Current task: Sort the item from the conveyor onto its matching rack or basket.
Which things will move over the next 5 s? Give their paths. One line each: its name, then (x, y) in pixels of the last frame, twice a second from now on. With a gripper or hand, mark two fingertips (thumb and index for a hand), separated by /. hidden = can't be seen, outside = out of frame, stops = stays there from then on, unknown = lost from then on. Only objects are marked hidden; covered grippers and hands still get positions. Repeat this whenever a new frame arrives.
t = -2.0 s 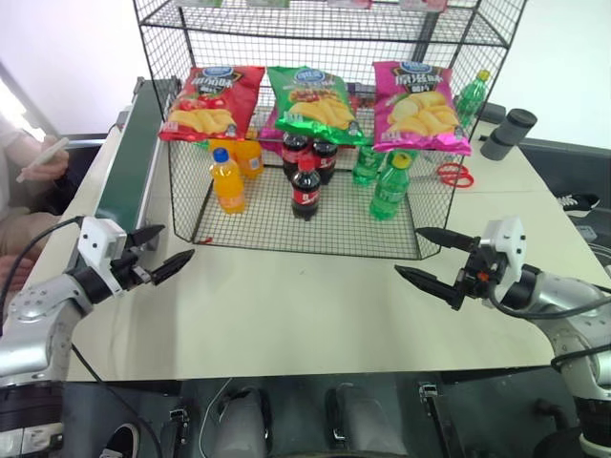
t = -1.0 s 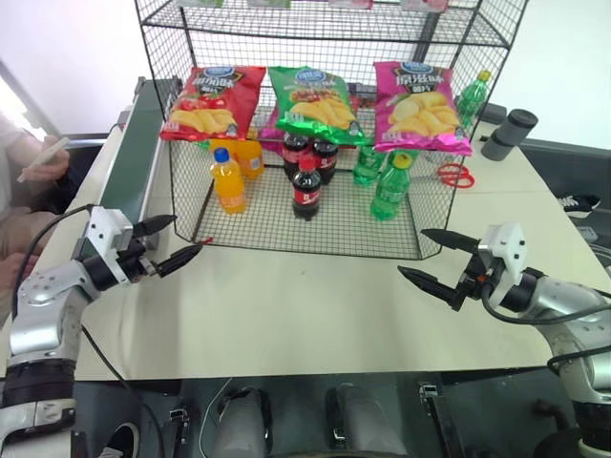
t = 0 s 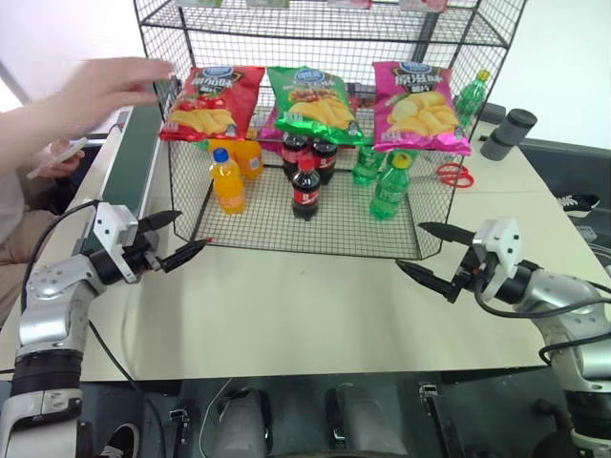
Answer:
green chip bag: (315, 105) (316, 106) (162, 94) (125, 85) (141, 17) (158, 101) (154, 111) (148, 119) (141, 128) (135, 143) (128, 160)
left gripper: (182, 212)/(209, 239) (181, 209)/(209, 238) (188, 210)/(215, 239) (188, 206)/(215, 236) (192, 205)/(219, 238) (198, 216)/(223, 248) (195, 221)/(221, 252) (185, 222)/(213, 252) (174, 223)/(204, 253) (169, 228)/(200, 259) (135, 248)/(170, 281)
right gripper: (417, 224)/(395, 260) (419, 222)/(396, 260) (420, 226)/(398, 262) (415, 218)/(393, 256) (411, 215)/(390, 253) (410, 220)/(389, 257) (405, 220)/(386, 258) (399, 219)/(381, 257) (393, 218)/(377, 255) (383, 213)/(365, 251) (361, 219)/(347, 257)
hand on the left: (65, 140)/(83, 154) (69, 145)/(88, 162) outside outside (63, 136)/(85, 156) (63, 148)/(81, 165) (61, 149)/(79, 165) (57, 144)/(75, 161) (53, 138)/(71, 156) (59, 133)/(78, 151) (57, 133)/(76, 150)
hand on the right: (158, 97)/(175, 71) (281, 84)/(305, 70) (134, 59)/(151, 63) (105, 34)/(119, 37) outside (156, 91)/(173, 96) (145, 103)/(162, 106) (89, 183)/(93, 190) (32, 262)/(25, 274) stops

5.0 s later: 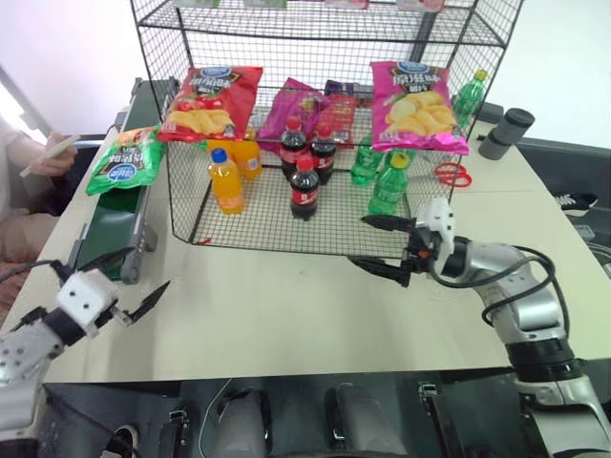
green chip bag: (128, 160) (127, 177) (119, 197) (111, 219) (106, 242) (100, 259) (94, 216) (189, 239) (255, 250) (272, 255) (278, 261)
left gripper: (135, 248)/(170, 281) (68, 273)/(102, 307) (51, 273)/(84, 306) (57, 263)/(89, 297) (67, 256)/(100, 290) (91, 268)/(97, 281) (77, 235)/(82, 246) (181, 246)/(175, 245) (236, 251)/(228, 248) (250, 254)/(243, 251) (259, 259)/(251, 256)
right gripper: (361, 219)/(347, 257) (314, 233)/(308, 276) (303, 237)/(297, 283) (307, 229)/(300, 274) (307, 226)/(299, 272) (307, 225)/(298, 271) (313, 222)/(303, 267) (346, 250)/(350, 289) (356, 258)/(365, 285) (353, 267)/(358, 284) (346, 281)/(344, 286)

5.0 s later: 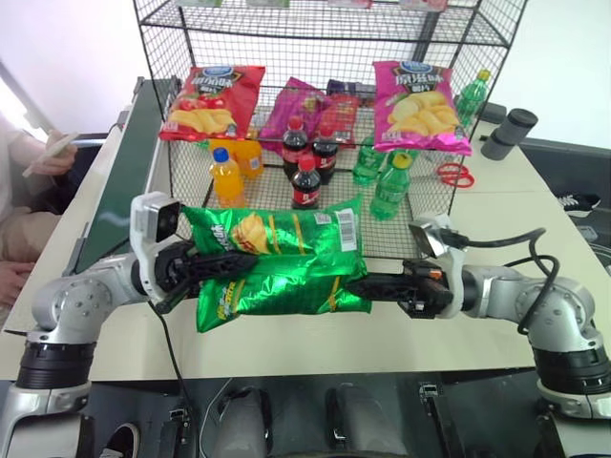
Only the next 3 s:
green chip bag: (278, 261) (289, 240) (295, 154) (338, 95) (338, 90) (327, 88) (319, 91)
left gripper: (259, 259)/(251, 256) (235, 268)/(225, 244) (224, 253)/(210, 232) (244, 251)/(224, 228) (250, 223)/(213, 197) (253, 219)/(212, 194) (256, 218)/(214, 194)
right gripper: (346, 281)/(344, 286) (349, 262)/(347, 265) (361, 188)/(358, 192) (390, 110)/(389, 114) (376, 104)/(374, 109) (362, 108)/(360, 113) (351, 90)/(338, 122)
hand on the left: (57, 131)/(76, 148) (56, 131)/(75, 148) (56, 131)/(75, 148) (52, 132)/(72, 149) (55, 132)/(74, 149) (49, 134)/(70, 150) (45, 137)/(66, 151)

